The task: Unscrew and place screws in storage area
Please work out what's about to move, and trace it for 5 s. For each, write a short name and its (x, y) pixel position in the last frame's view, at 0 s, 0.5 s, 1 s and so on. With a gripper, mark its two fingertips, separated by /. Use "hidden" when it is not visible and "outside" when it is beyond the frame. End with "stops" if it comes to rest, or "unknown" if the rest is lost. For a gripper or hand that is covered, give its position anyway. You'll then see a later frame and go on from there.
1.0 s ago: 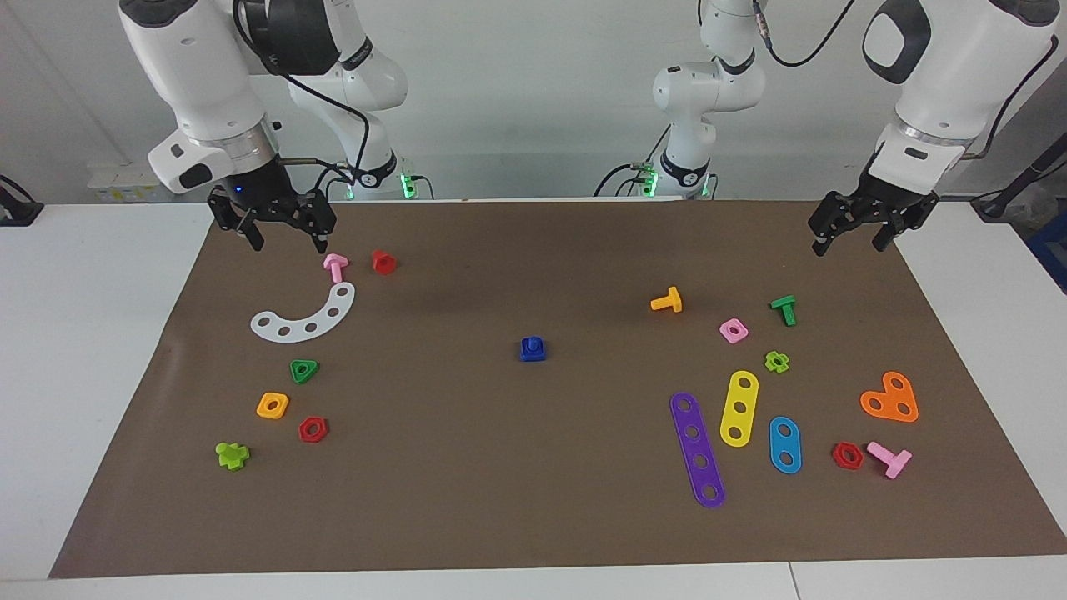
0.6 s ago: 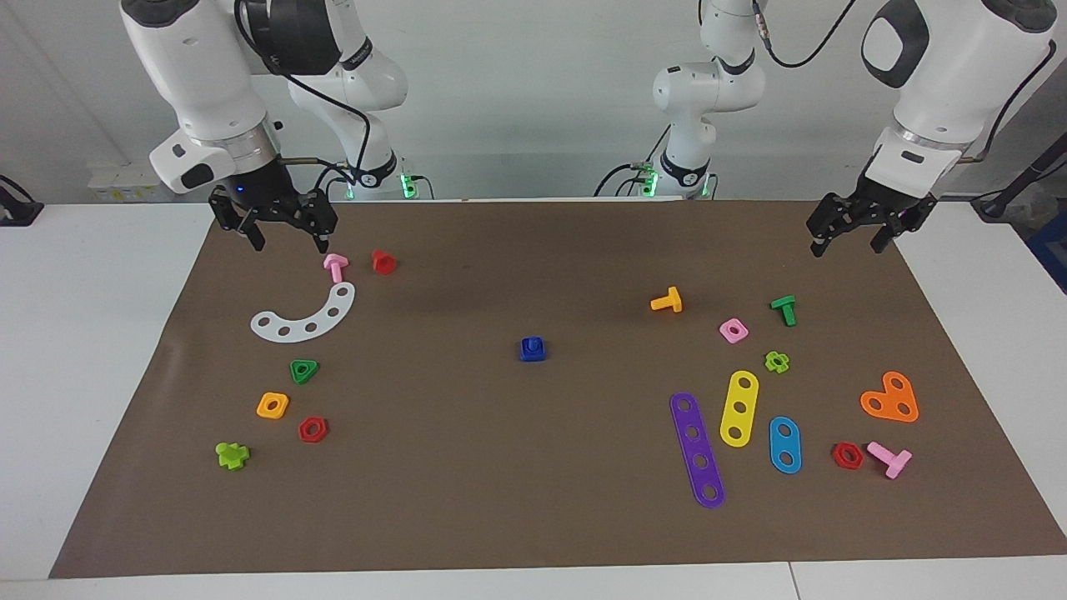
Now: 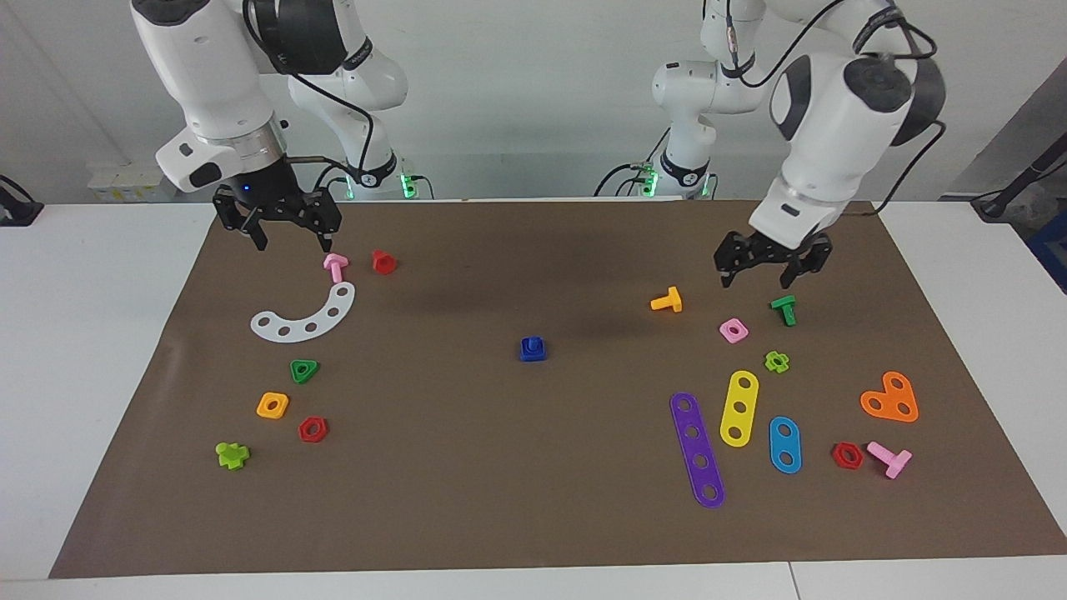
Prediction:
blue square nut: (532, 347) (532, 347) (532, 347) (532, 347) (553, 350) (604, 357) (679, 358) (701, 359) stops
left gripper: (262, 250)/(327, 250) (264, 249)/(329, 249) (265, 247)/(330, 247) (265, 247)/(331, 246) (265, 247)/(332, 245) (266, 247)/(332, 245) (269, 248)/(334, 245) (298, 260)/(361, 257) (382, 300)/(441, 299) (460, 335)/(509, 336) (507, 351)/(548, 351)
right gripper: (725, 287)/(784, 288) (604, 324)/(660, 326) (517, 350)/(564, 353) (519, 347)/(553, 350) (541, 348)/(568, 351) (592, 354)/(618, 356) (667, 353)/(693, 356) (690, 353)/(716, 355) (717, 336)/(748, 333) (790, 288)/(829, 279) (806, 261)/(861, 255)

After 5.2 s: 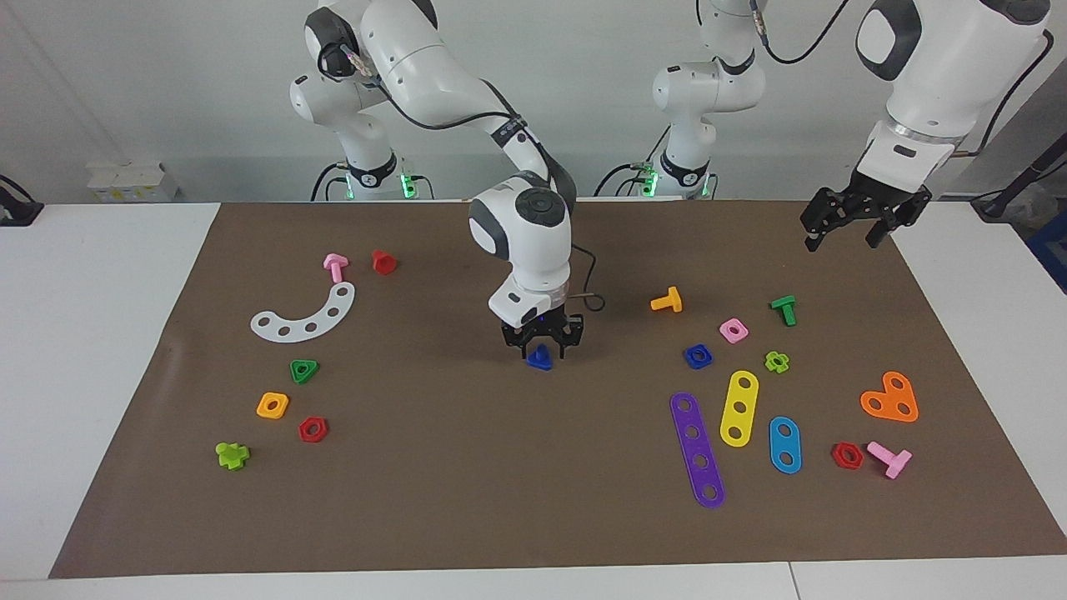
blue triangular-head screw: (540, 358) (540, 358) (530, 357) (467, 352) (395, 360) (370, 364) stops
left gripper: (523, 357)/(562, 357) (530, 353)/(561, 353) (524, 350)/(539, 350) (460, 346)/(475, 345) (387, 354)/(402, 352) (351, 359)/(382, 360) (313, 336)/(362, 341) (276, 297)/(334, 304) (260, 255)/(322, 263) (251, 237)/(317, 240) (251, 237)/(318, 238)

